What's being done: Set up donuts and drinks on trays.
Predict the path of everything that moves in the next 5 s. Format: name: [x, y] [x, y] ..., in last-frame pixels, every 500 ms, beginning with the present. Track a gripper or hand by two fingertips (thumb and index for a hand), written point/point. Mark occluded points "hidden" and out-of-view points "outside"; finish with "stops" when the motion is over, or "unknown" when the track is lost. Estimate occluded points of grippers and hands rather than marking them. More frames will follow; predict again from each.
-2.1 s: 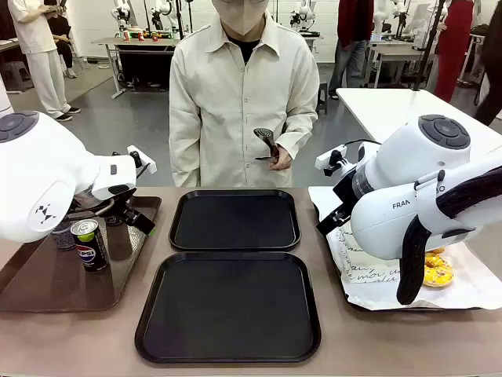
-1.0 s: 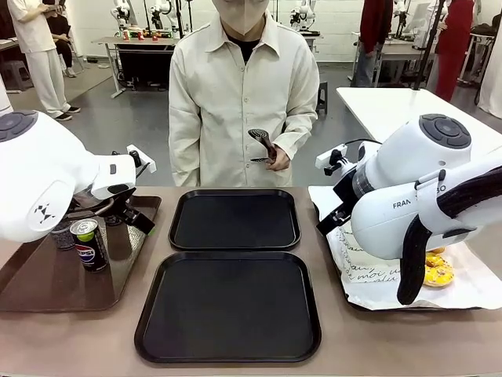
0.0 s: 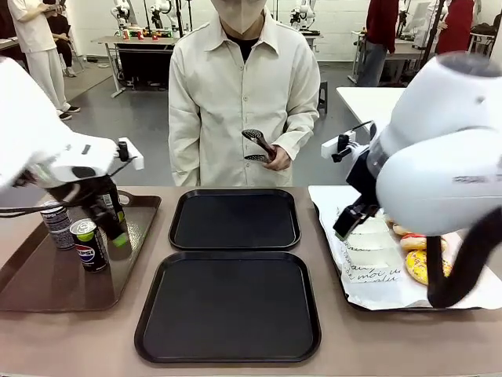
chocolate donut with colorful sprinkles: [403, 214] [403, 214] [403, 214] [403, 214] [403, 214] [403, 214] [403, 211] [403, 209] [389, 172] [364, 149] [340, 132]
white paper box with lettering: [362, 222] [362, 222] [362, 222] [362, 222] [362, 222] [362, 222] [362, 222] [362, 222] [362, 222] [337, 212] [277, 185]
metal tongs: [261, 148] [262, 148] [262, 149] [263, 150] [290, 156] [379, 162] [400, 171] [422, 180] [389, 169] [356, 157] [339, 148]
hand on the left: outside outside outside outside outside outside outside [215, 181]/[212, 185] [281, 174]/[281, 182] [313, 183]/[320, 193] [261, 168]/[263, 186]
hand on the right: [271, 150]/[264, 165] [273, 151]/[266, 166] [275, 151]/[267, 166] [277, 152]/[270, 167] [302, 152]/[302, 167] [390, 148]/[396, 160] [409, 155]/[417, 167] [429, 162]/[438, 175] [385, 163]/[390, 174] [353, 156]/[356, 167] [341, 148]/[341, 159]
robot's left gripper: [123, 241]/[104, 218] [89, 247]/[74, 220] [81, 220]/[69, 212] [7, 168]/[14, 188] outside outside outside outside outside outside [21, 189]/outside
robot's right gripper: [369, 215]/[340, 237] [403, 208]/[374, 241] [445, 187]/[417, 185] outside outside outside stops

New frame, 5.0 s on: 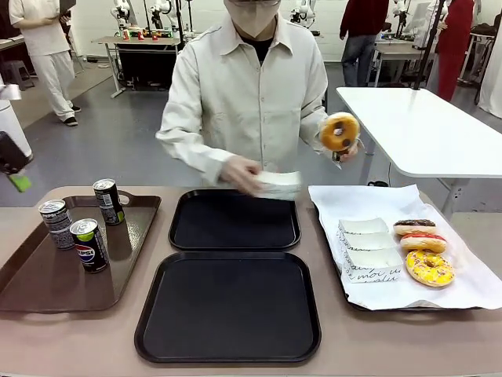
black Pepsi can: [89, 246] [89, 246] [89, 246] [89, 246] [89, 246] [89, 246] [89, 246] [89, 246] [89, 246] [89, 246] [81, 239]
chocolate donut with colorful sprinkles: [340, 132] [250, 151] [235, 170] [247, 240] [273, 313] [271, 317] stops
white paper box with lettering: [277, 185] [233, 182] [235, 182] [249, 260] [276, 324] stops
metal tongs: [339, 148] [281, 151] [275, 156] [289, 145] [296, 142] [295, 143] [290, 143] [300, 146] [337, 156] [374, 167] [433, 183]
hand on the left: [261, 168]/[263, 186] [217, 165]/[219, 179] [218, 164]/[220, 179] [224, 232]/[227, 253] [249, 300]/[256, 328] [232, 231]/[223, 250] [202, 172]/[199, 181] outside outside outside outside
hand on the right: [341, 148]/[341, 159] [296, 146]/[293, 159] [285, 146]/[283, 159] [291, 152]/[288, 165] [292, 146]/[289, 159] [290, 150]/[287, 163] [286, 154]/[282, 166] [298, 153]/[296, 165] [340, 153]/[343, 167] [381, 154]/[391, 169] [436, 163]/[454, 178]
robot's left gripper: [21, 189]/outside [74, 197]/[36, 197] [74, 197]/[36, 197] [80, 198]/[42, 199] [96, 216]/[55, 219] [103, 225]/[62, 228] [104, 234]/[63, 235] [105, 240]/[65, 240] [109, 242]/[69, 242] [97, 243]/[83, 243] [90, 242]/[77, 242]

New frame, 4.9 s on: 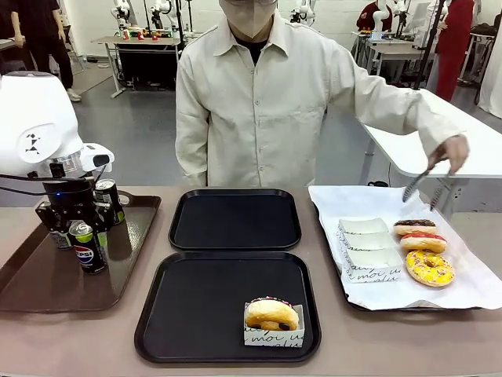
black Pepsi can: [88, 247] [52, 207] [41, 185] [73, 188] [105, 192] [136, 196] [165, 207] [186, 220] [181, 245] [177, 265] [177, 265]
chocolate-glazed donut: [414, 229] [414, 229] [410, 215] [392, 188] [373, 160] [349, 138] [302, 139] [261, 142] [243, 156] [231, 169] [250, 189]
white paper box with lettering: [365, 234] [365, 234] [365, 234] [353, 219] [341, 205] [321, 191] [265, 183] [221, 176] [227, 176] [234, 180] [252, 199]
metal tongs: [431, 179] [441, 200] [430, 189] [402, 176] [373, 163] [344, 152] [311, 150] [283, 149] [274, 148] [275, 146] [307, 141]
hand on the left: outside outside [217, 174]/[214, 182] [251, 177]/[249, 186] [286, 179]/[283, 190] [302, 178]/[300, 191] [249, 167]/[249, 180] [208, 157]/[209, 172] [211, 157]/[212, 172] [216, 161]/[219, 175] [233, 186]/[238, 197]
hand on the right: [434, 159]/[452, 174] [445, 180]/[461, 193] [431, 174]/[446, 187] [400, 168]/[411, 179] [370, 161]/[375, 172] [341, 156]/[342, 165] [318, 152]/[316, 164] [298, 149]/[294, 163] [289, 149]/[287, 162] [286, 149]/[285, 161] [303, 152]/[298, 162]
robot's left gripper: [88, 245]/[87, 245] [66, 201]/[37, 200] [56, 180]/[26, 182] [62, 183]/[33, 183] [102, 181]/[74, 178] [158, 197]/[133, 192] [194, 205]/[171, 200] [201, 216]/[178, 210] [192, 250]/[171, 243] [194, 264]/[165, 252] [192, 256]/[158, 241]

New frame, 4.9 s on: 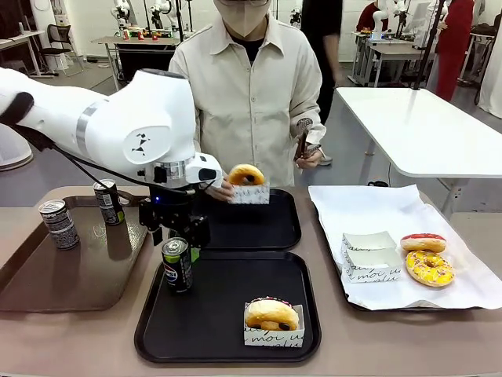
chocolate-glazed donut: [246, 181] [270, 222] stops
red-glazed donut: [424, 243] [424, 243] [424, 243] [424, 243] [424, 243] [424, 243] [424, 243] [424, 243] [422, 242] [420, 239] [406, 210]
white paper box with lettering: [248, 191] [271, 229] stops
metal tongs: [306, 141] [310, 140] [301, 142] [292, 143] [282, 142] [272, 141] [295, 144] [364, 167] [419, 189] [444, 200] [426, 183]
hand on the left: [229, 177]/[234, 189] [251, 218]/[256, 230] outside outside outside outside outside outside outside outside outside
hand on the right: [303, 153]/[297, 163] [306, 149]/[300, 160] [297, 154]/[292, 164] [288, 157]/[283, 166] [279, 155]/[274, 165] [270, 154]/[265, 164] [292, 154]/[286, 165] [366, 159]/[373, 172] [424, 171]/[438, 185] [447, 185]/[460, 200] [431, 164]/[446, 175]
robot's left gripper: [194, 260]/[161, 245] [158, 240]/[121, 222] [97, 220]/[56, 206] [85, 209]/[43, 201] [84, 209]/[42, 200] [74, 192]/[31, 188] [69, 185]/[27, 189] [70, 186]/[28, 190] [70, 187]/[29, 191] [73, 196]/[34, 199] [73, 207]/[35, 209]

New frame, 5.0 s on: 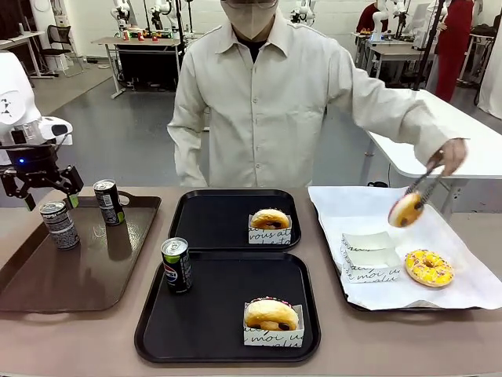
black Pepsi can: [59, 225] [59, 225] [59, 225] [58, 225] [47, 205] [36, 200] [55, 198] [93, 194] [110, 196] [47, 224] [21, 241]
red-glazed donut: [406, 210] [374, 174] [353, 152] [347, 146] [330, 143] [269, 131] [244, 145] [248, 180] [253, 215] [261, 252] [264, 266]
white paper box with lettering: [369, 249] [369, 249] [367, 244] [356, 220] [263, 172] [231, 163] [234, 178] [247, 202] [259, 228] [263, 260] [265, 273]
metal tongs: [426, 183] [372, 169] [337, 160] [331, 156] [322, 157] [288, 143] [280, 135] [293, 134] [305, 134] [306, 135] [293, 135]
hand on the left: outside outside [322, 186]/[328, 197] [333, 196]/[332, 214] [250, 156]/[248, 172] [216, 150]/[218, 161] [215, 166]/[219, 177] [225, 187]/[230, 202] [232, 206]/[236, 222] [233, 213]/[231, 227] [215, 167]/[212, 175]
hand on the right: [431, 164]/[446, 175] [370, 162]/[372, 172] [330, 160]/[326, 171] [324, 158]/[321, 169] [317, 160]/[313, 171] [295, 145]/[291, 155] [290, 139]/[286, 149] [299, 142]/[294, 152] [305, 144]/[301, 154] [305, 144]/[301, 156] [293, 146]/[287, 156]
robot's left gripper: [73, 207]/[35, 209] [78, 213]/[40, 215] [69, 222]/[52, 223] [62, 225]/[58, 226] [64, 202]/[38, 202] [47, 197]/[18, 197] [68, 182]/[41, 182] [128, 174]/[105, 174] [117, 198]/[94, 197] [31, 241]/[9, 237] [35, 239]/[12, 236]

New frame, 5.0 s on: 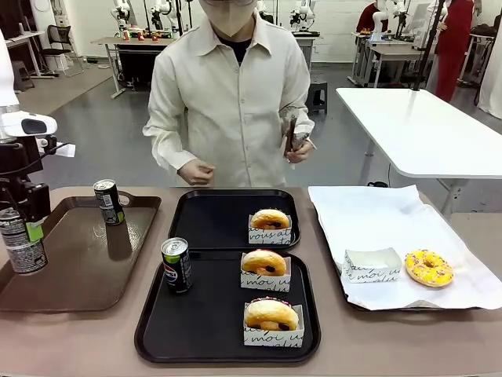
black Pepsi can: [21, 241] [28, 238] [77, 210] [102, 208] [102, 208] [103, 207] [105, 204] [121, 195] [153, 186] [173, 177] [177, 176]
yellow sprinkled donut: [429, 268] [429, 268] [429, 268] [429, 268] [429, 268] [429, 268] [429, 268] [429, 268] [426, 267] [351, 183] [264, 137]
white paper box with lettering: [373, 265] [373, 265] [373, 265] [373, 265] [373, 265] [361, 252] [262, 180] [231, 154] [231, 153] [238, 157] [244, 155]
metal tongs: [293, 135] [277, 131] [278, 133] [299, 134] [326, 136] [343, 147] [375, 188] [408, 222] [414, 237] [360, 178] [293, 135]
hand on the left: [215, 167]/[212, 175] outside outside [227, 148]/[231, 159] [344, 237]/[337, 248] [359, 234]/[355, 246] [246, 168]/[251, 178] [213, 146]/[221, 156] [214, 145]/[221, 155] [220, 147]/[227, 158] [226, 144]/[233, 154]
hand on the right: [293, 146]/[287, 156] [277, 145]/[271, 155] [278, 146]/[271, 156] [297, 145]/[292, 156] [320, 141]/[313, 155] [333, 144]/[325, 158] [359, 172]/[367, 185] [383, 201]/[399, 207] [389, 214]/[404, 219] [354, 170]/[363, 179] [306, 132]/[304, 142]
robot's left gripper: [35, 239]/[12, 236] [36, 240]/[13, 236] [87, 213]/[68, 206] [113, 209]/[95, 203] [113, 208]/[95, 203] [115, 208]/[96, 203] [116, 206]/[98, 200] [131, 199]/[114, 192] [166, 190]/[149, 182] [186, 180]/[169, 173] [187, 179]/[171, 172]

